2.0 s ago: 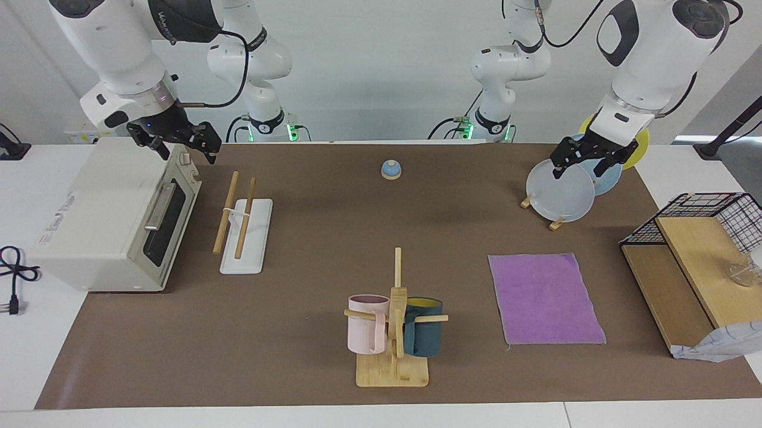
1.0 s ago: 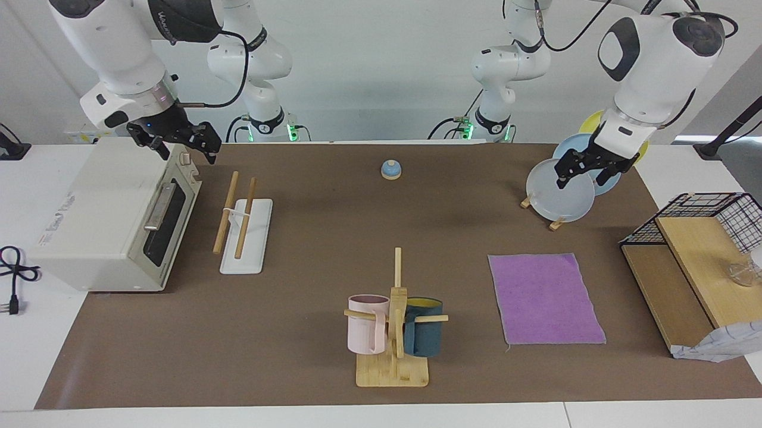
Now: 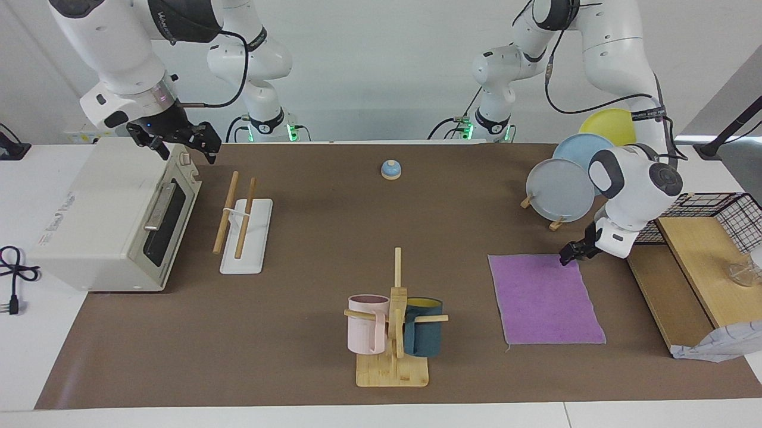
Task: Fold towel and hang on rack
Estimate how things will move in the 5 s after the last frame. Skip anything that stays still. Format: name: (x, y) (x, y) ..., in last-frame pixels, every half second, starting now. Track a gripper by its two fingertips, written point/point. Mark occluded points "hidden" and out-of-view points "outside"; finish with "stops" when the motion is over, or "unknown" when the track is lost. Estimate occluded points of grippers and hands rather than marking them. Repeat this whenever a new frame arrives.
purple and grey towel: (545, 298) (545, 298) (545, 298) (545, 298) (545, 298) (545, 299) (534, 298) (505, 292) stops
robot's left gripper: (565, 264)/(589, 257) (567, 264)/(583, 259) (569, 264)/(580, 261) (571, 265)/(578, 263) (573, 264)/(573, 264) (574, 265)/(574, 265) (545, 258)/(545, 258) (482, 252)/(482, 253) (487, 251)/(502, 253) (511, 255)/(542, 257) (505, 267)/(531, 267)

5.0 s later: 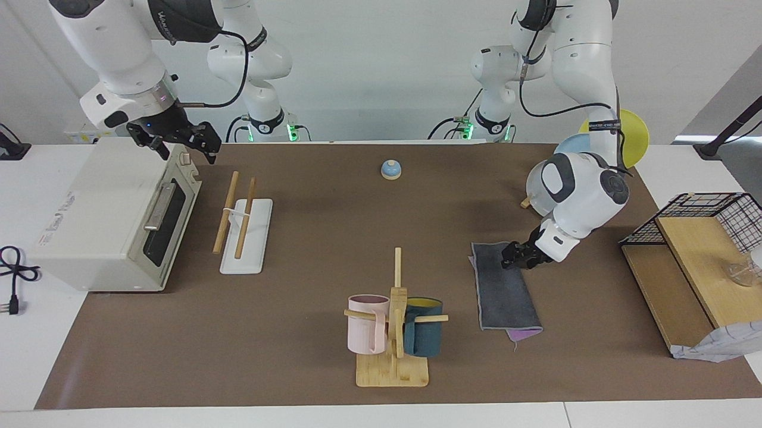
purple and grey towel: (506, 291) (506, 291) (506, 291) (507, 291) (506, 279) (480, 239) (445, 215) (413, 207) (384, 195) (379, 192) (378, 194)
robot's left gripper: (505, 267)/(529, 267) (504, 268)/(522, 268) (507, 269)/(515, 269) (512, 269)/(512, 269) (513, 253)/(513, 253) (486, 232)/(486, 232) (455, 205)/(455, 204) (422, 191)/(422, 190) (392, 179)/(391, 178) (386, 176)/(386, 176) (384, 177)/(384, 176)
robot's right gripper: (168, 156)/(211, 160) (168, 156)/(211, 160) (168, 156)/(211, 160) (168, 156)/(211, 160) (171, 159)/(215, 160) (196, 159)/(234, 161) (251, 160)/(268, 172) (323, 153)/(324, 177) (348, 165)/(350, 189) (361, 173)/(361, 197) (369, 184)/(369, 207)

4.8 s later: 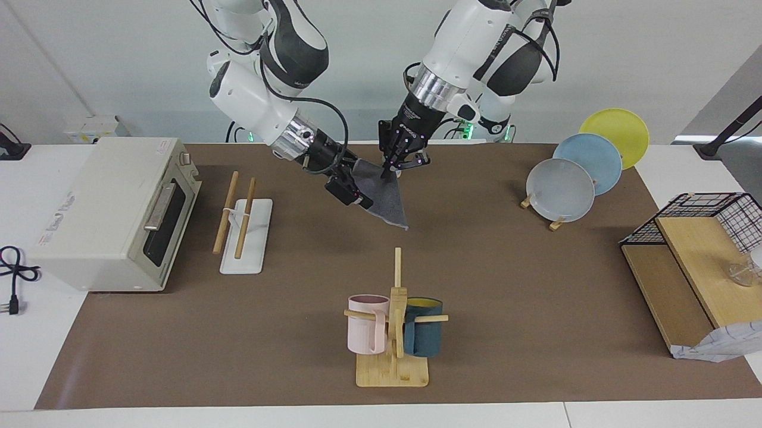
purple and grey towel: (379, 193) (376, 196) (370, 200) (320, 216) (285, 227) (252, 229) (236, 223) (227, 220) (226, 217) (231, 218) (239, 220)
robot's left gripper: (385, 177)/(384, 176) (385, 177)/(384, 177) (386, 179)/(385, 178) (402, 191)/(384, 171) (482, 226)/(468, 198) (540, 232)/(544, 209) (554, 212)/(580, 201) (561, 186)/(598, 180) (558, 166)/(596, 163) (561, 168)/(600, 167) (562, 167)/(601, 167)
robot's right gripper: (369, 181)/(370, 205) (371, 193)/(371, 203) (369, 199)/(369, 199) (317, 200)/(318, 201) (280, 210)/(281, 210) (241, 213)/(241, 213) (213, 211)/(214, 211) (195, 209)/(196, 210) (195, 207)/(196, 207) (190, 204)/(201, 205) (165, 197)/(198, 197)

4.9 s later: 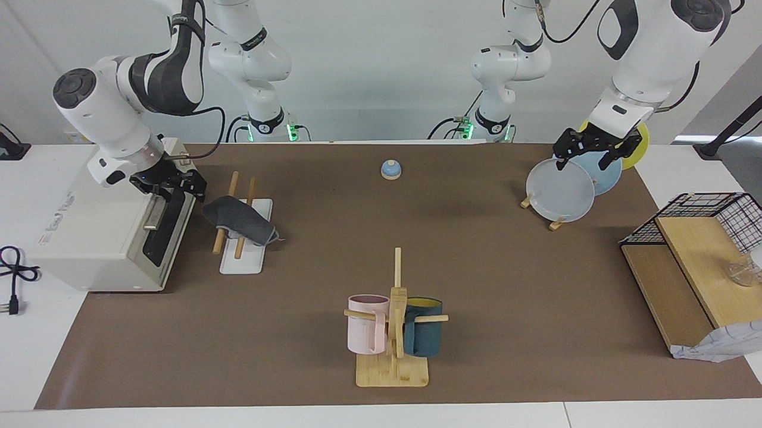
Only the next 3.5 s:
robot's right gripper: (170, 200)/(201, 199) (154, 183)/(195, 182) (158, 167)/(202, 164) (151, 165)/(196, 164) stops

